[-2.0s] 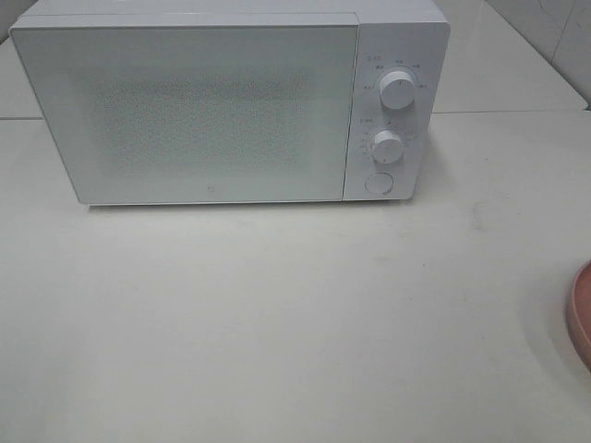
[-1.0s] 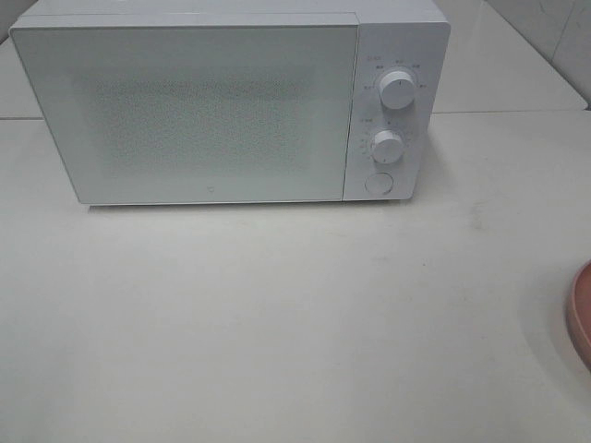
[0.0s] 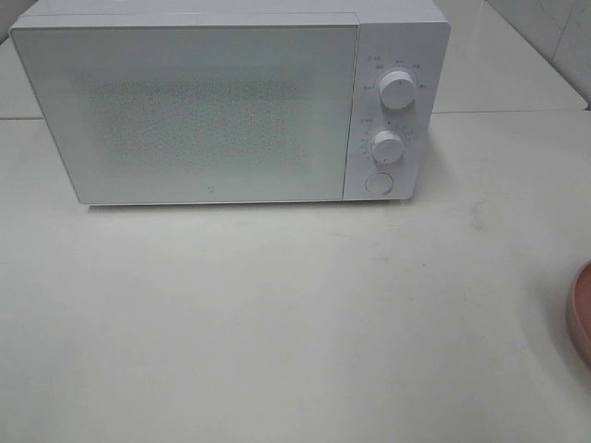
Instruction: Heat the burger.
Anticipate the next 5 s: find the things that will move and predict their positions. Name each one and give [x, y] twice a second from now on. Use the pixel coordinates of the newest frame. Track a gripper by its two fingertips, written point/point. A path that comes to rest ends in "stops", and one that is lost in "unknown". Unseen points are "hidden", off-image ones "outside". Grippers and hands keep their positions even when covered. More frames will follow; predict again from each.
black robot gripper: outside outside outside [490, 155]/[497, 155] [449, 169]/[455, 169] [422, 179]/[429, 179] [400, 189]/[406, 189] [385, 195]/[392, 195] [392, 189]/[397, 192] [405, 191]/[407, 197] [409, 201]/[410, 209]

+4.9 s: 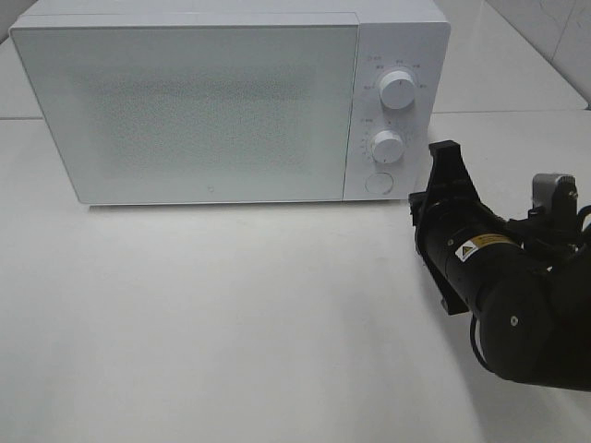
white microwave door: [194, 114] [194, 114] [194, 114] [194, 114] [194, 114] [194, 114] [194, 114] [183, 140] [152, 177] [122, 203] [122, 203]
black robot gripper: [413, 197]/[414, 204] [394, 220]/[395, 227] [387, 205]/[388, 212] [380, 191]/[381, 198] [380, 185]/[381, 191] [375, 181]/[376, 188] [373, 179]/[374, 186] [371, 179]/[372, 186] [371, 178]/[372, 185] [373, 181]/[374, 187] [383, 198]/[385, 204]

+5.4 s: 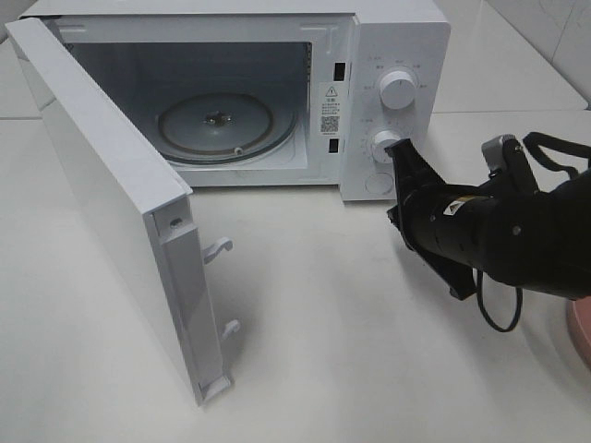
black robot gripper: [391, 211]/[393, 218] [441, 236]/[446, 249] [491, 260]/[498, 280] [541, 284]/[550, 311] [578, 282]/[570, 315] [587, 295]/[562, 330] [587, 311]/[548, 346] [582, 316]/[542, 351] [587, 322]/[563, 345] [587, 328]/[572, 345] [586, 332]/[571, 348]

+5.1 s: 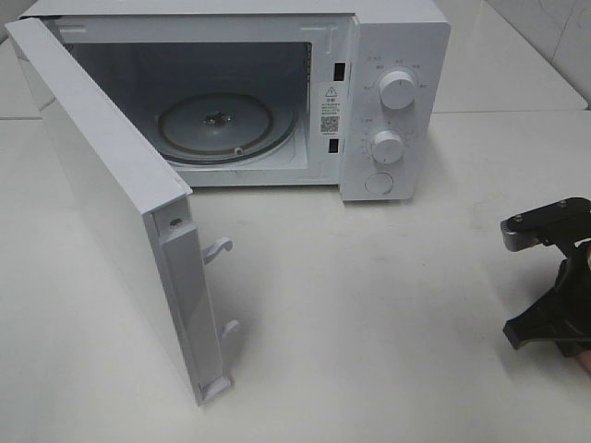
pink plate: [589, 318] [589, 312] [589, 306] [589, 298] [589, 287] [589, 279] [580, 279] [546, 283] [511, 289] [469, 296] [430, 297]
burger with lettuce: hidden hidden hidden hidden hidden hidden [582, 230] [539, 234] [493, 241] [443, 251] [398, 255]
black robot gripper: [585, 332]/[571, 349] [585, 326]/[572, 342] [585, 319]/[574, 335] [584, 311]/[575, 327] [581, 300]/[573, 317] [573, 288]/[566, 306] [550, 279]/[544, 299] [547, 279]/[543, 300] [538, 281]/[534, 302] [501, 284]/[498, 306] [467, 281]/[464, 304]

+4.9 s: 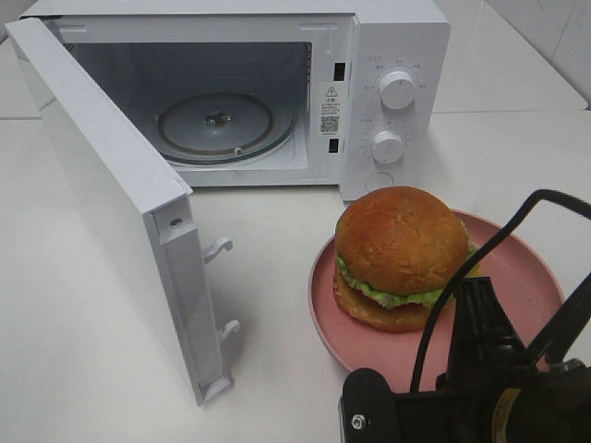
pink plate: [436, 301] [408, 281] [379, 261] [351, 242] [336, 232] [319, 220] [296, 203] [274, 185] [244, 163] [228, 150] [222, 135]
burger with lettuce: [404, 258] [375, 242] [346, 225] [317, 209] [305, 199] [291, 189] [270, 172] [245, 156] [217, 136] [202, 121] [200, 105]
black robot gripper: [472, 286]/[469, 309] [446, 261]/[444, 282] [420, 235]/[418, 256] [393, 209]/[392, 229] [388, 193]/[386, 211] [378, 175]/[376, 193] [349, 155]/[348, 173] [315, 137]/[314, 154] [280, 114]/[280, 131] [259, 102]/[259, 118] [252, 88]/[252, 104]

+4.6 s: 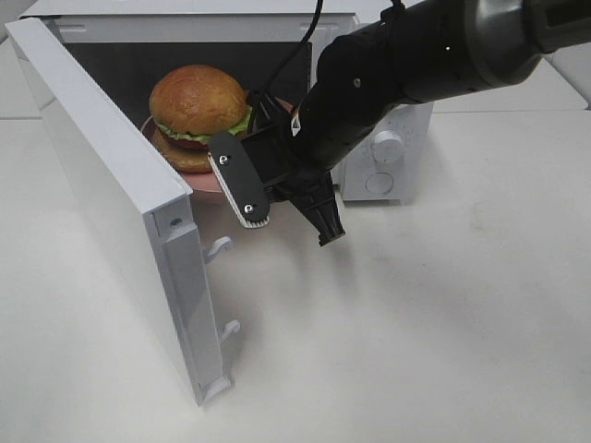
pink plate: [225, 148] [222, 132] [225, 120] [226, 115] [222, 117] stops
burger with lettuce: [199, 119] [200, 102] [205, 94] [205, 89] [203, 91] stops
black robot gripper: [256, 100]/[256, 116] [251, 85]/[251, 102] [246, 81]/[246, 98] [241, 81]/[241, 99] [236, 81]/[237, 105] [236, 74]/[236, 135] [249, 67]/[242, 168] [278, 67]/[258, 184] [316, 67]/[279, 198] [362, 83]/[310, 219] [423, 114]/[372, 234]

